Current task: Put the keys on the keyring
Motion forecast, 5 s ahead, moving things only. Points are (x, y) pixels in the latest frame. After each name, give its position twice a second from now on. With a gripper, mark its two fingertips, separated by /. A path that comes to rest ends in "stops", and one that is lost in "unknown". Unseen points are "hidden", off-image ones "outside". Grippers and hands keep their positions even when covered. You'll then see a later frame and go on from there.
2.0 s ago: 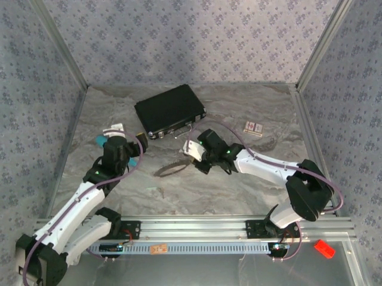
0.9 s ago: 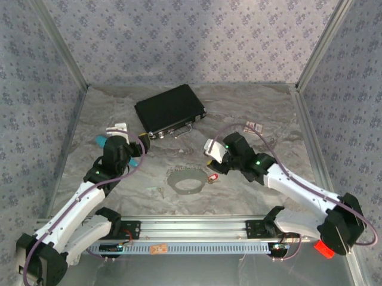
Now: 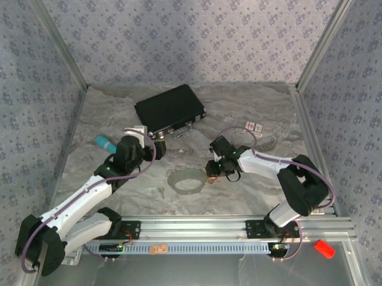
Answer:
large flat metal keyring: (186, 181) (186, 181) (186, 181) (186, 181) (186, 181) (186, 181) (186, 181) (186, 181) (186, 181) (188, 179) (197, 166)
key with red tag: (213, 178) (212, 182) (212, 182) (212, 182) (212, 182) (212, 182) (212, 182) (212, 182) (212, 182) (214, 182) (213, 167)
robot's right gripper: (209, 173)/(216, 172) (208, 178)/(215, 177) (212, 174)/(219, 174) (207, 172)/(213, 173) (208, 173)/(211, 173) (208, 173)/(209, 173) (206, 173)/(208, 173) (206, 173)/(208, 173) (206, 174)/(208, 174) (209, 174)/(209, 174) (206, 154)/(206, 154)

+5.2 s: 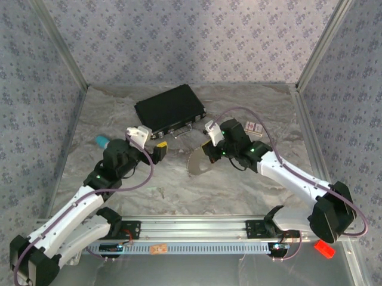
large flat metal keyring: (201, 160) (193, 166) (188, 169) (192, 177) (190, 179) (188, 179) (185, 178) (186, 179) (188, 180) (188, 174) (188, 160)
key with red tag: (213, 160) (189, 159) hidden hidden hidden hidden hidden hidden hidden hidden (179, 158)
robot's left gripper: (147, 133)/(165, 142) (167, 145)/(174, 155) (183, 162)/(185, 169) (185, 166)/(186, 170) (186, 169)/(186, 169) (186, 170)/(186, 170) (185, 170)/(185, 170) (185, 169)/(186, 171) (186, 171)/(186, 171) (185, 167)/(185, 167) (183, 144)/(183, 144)
robot's right gripper: (203, 147)/(203, 147) (196, 152)/(196, 152) (191, 163)/(191, 163) (189, 168)/(189, 168) (188, 171)/(189, 165) (196, 174)/(197, 167) (189, 172)/(190, 166) (189, 171)/(189, 171) (189, 171)/(189, 171) (193, 168)/(195, 160) (199, 175)/(201, 168)

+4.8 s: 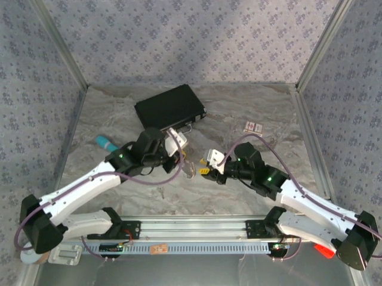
large flat metal keyring: (188, 166) (189, 153) (177, 163) (181, 168) (187, 169) (181, 165) (180, 168) (181, 169) (188, 172) (192, 178) (192, 180)
key with red tag: (178, 162) (180, 151) (171, 160) (177, 170) (186, 171) (182, 171) (183, 172) (185, 171) (190, 172) (195, 178) (195, 180)
robot's left gripper: (184, 154)/(184, 154) (184, 141)/(184, 141) (178, 152)/(178, 152) (181, 158)/(181, 158) (185, 158)/(185, 158) (185, 160)/(185, 160) (186, 159)/(186, 159) (185, 159)/(186, 159) (161, 128)/(176, 126) (178, 153)/(181, 162) (189, 165)/(189, 172)
robot's right gripper: (199, 170)/(200, 163) (188, 181)/(190, 175) (185, 168)/(187, 165) (197, 175)/(199, 170) (189, 173)/(192, 168) (188, 165)/(191, 160) (186, 161)/(188, 158) (186, 159)/(186, 159) (190, 158)/(190, 158) (193, 165)/(193, 165) (192, 167)/(192, 167)

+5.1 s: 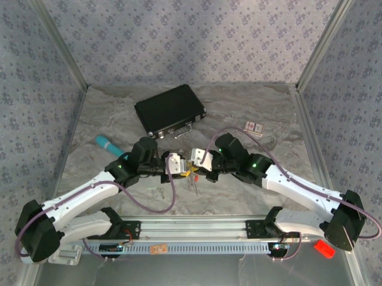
large flat metal keyring: (193, 179) (191, 181) (189, 181) (191, 181) (191, 181) (188, 176) (183, 168) (179, 160) (159, 154) (151, 153) (151, 152)
key with red tag: (196, 179) (193, 184) (194, 183) (194, 183) (194, 182) (191, 175) (186, 164) (181, 153) (158, 148) (151, 150) (153, 149)
robot's left gripper: (190, 166)/(190, 171) (190, 169)/(190, 169) (189, 170)/(189, 170) (189, 170)/(189, 170) (189, 170)/(189, 170) (189, 169)/(189, 171) (188, 168)/(188, 168) (172, 145)/(172, 145) (143, 134)/(143, 134) (140, 138)/(140, 138) (141, 138)/(141, 138)
robot's right gripper: (192, 168)/(192, 167) (192, 171)/(193, 165) (192, 174)/(193, 168) (193, 171)/(193, 169) (192, 171)/(192, 170) (191, 171)/(191, 170) (196, 169)/(197, 163) (199, 169)/(202, 162) (172, 190)/(173, 183) (160, 195)/(161, 188) (158, 190)/(159, 186)

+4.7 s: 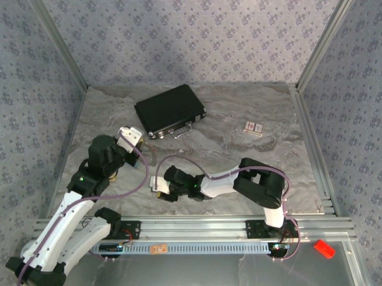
large flat metal keyring: (149, 153) (152, 151) (155, 150) (171, 162) (177, 177) (177, 181) stops
key with red tag: (152, 152) (154, 148) (155, 147) (177, 165) (181, 177) stops
key with green tag: (157, 191) (157, 191) hidden hidden (204, 186) (202, 183) (201, 180) stops
robot's left gripper: (140, 138)/(140, 138) (142, 138)/(142, 138) (143, 139)/(143, 139) (166, 154)/(166, 154) (175, 166)/(175, 166) (177, 168)/(177, 168) stops
robot's right gripper: (158, 193)/(159, 187) (159, 188)/(159, 187) (169, 185)/(169, 185) (198, 184)/(198, 183) (206, 181)/(206, 181) (207, 179)/(207, 179) stops

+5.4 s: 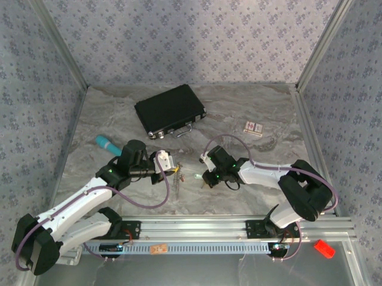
large flat metal keyring: (177, 181) (177, 181) (181, 180) (185, 179) (186, 184) (187, 189) (188, 189) (188, 188) (189, 187) (192, 184) (194, 181)
key with red tag: (182, 178) (183, 178) (185, 179) (187, 181) (190, 183) (192, 185) (192, 185) (193, 184) (194, 184) stops
key with green tag: (201, 179) (201, 179) (200, 182) (200, 184) (196, 182) (193, 181) (192, 180) stops
robot's left gripper: (178, 167)/(178, 167) (178, 167)/(178, 167) (176, 165)/(176, 165) (182, 170)/(182, 170) (186, 176)/(186, 176) (187, 176)/(187, 176) (187, 176)/(187, 176) (187, 175)/(187, 175) stops
robot's right gripper: (205, 178)/(206, 177) (205, 177)/(205, 177) (203, 167)/(203, 167) (200, 181)/(200, 181) (196, 183)/(196, 182) (193, 177)/(193, 176) (191, 175)/(192, 175) (191, 173)/(191, 173) (191, 173)/(191, 173) (191, 173)/(191, 173) (193, 174)/(194, 170)

